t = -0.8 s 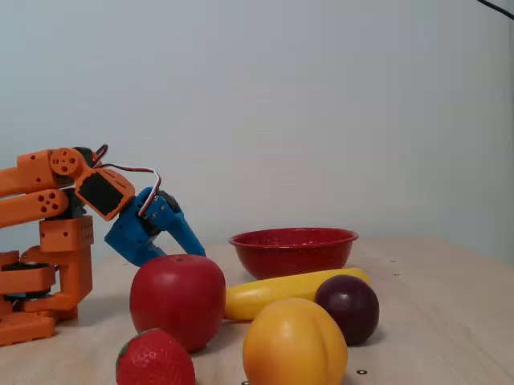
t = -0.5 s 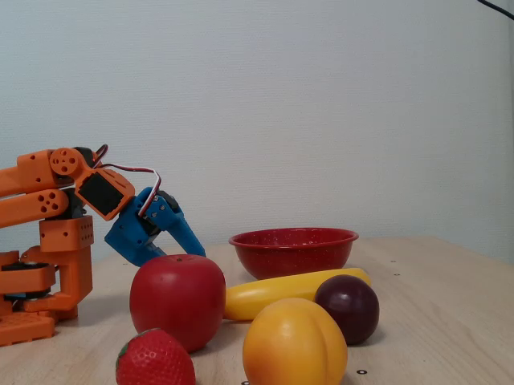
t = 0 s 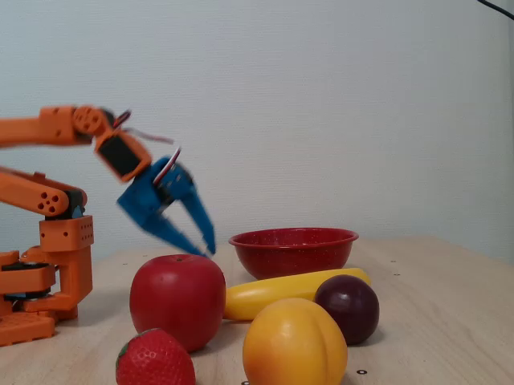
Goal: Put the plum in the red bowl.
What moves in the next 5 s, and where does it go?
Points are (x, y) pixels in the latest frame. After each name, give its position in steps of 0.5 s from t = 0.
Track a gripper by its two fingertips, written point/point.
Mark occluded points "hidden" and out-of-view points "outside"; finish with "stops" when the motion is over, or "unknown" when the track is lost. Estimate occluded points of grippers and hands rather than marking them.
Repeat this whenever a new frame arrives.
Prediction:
dark purple plum: (346, 310) (346, 310) (346, 310) (346, 310) (346, 310) (342, 310) (337, 310) (336, 310) (334, 310) (330, 309) (329, 308)
blue robot gripper: (207, 257)/(214, 253) (246, 221)/(252, 214) (261, 252)/(298, 245) (276, 284)/(343, 275) (291, 316)/(389, 306) (290, 327)/(389, 318) (293, 335)/(390, 326) (296, 336)/(390, 328) (294, 334)/(381, 328) (290, 331)/(372, 327) (294, 328)/(369, 326)

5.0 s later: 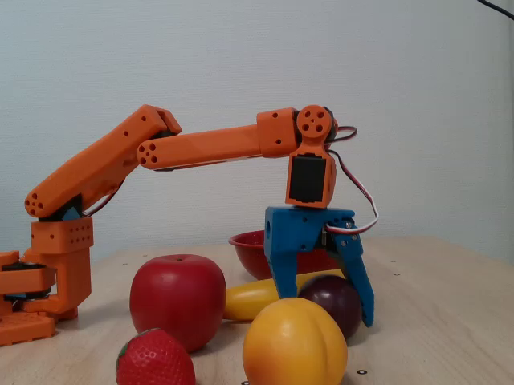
dark purple plum: (329, 308) (353, 259) (331, 136) (302, 181) (285, 224) (308, 254) (316, 252) (318, 253) stops
blue robot gripper: (294, 328)/(369, 326) (324, 287)/(398, 269) (319, 167)/(362, 134) (287, 204)/(329, 180) (266, 233)/(306, 217) (286, 219)/(316, 206) (283, 171)/(292, 165) (239, 179)/(245, 173) (201, 243)/(208, 237) (195, 280)/(203, 275) (198, 284)/(205, 278)

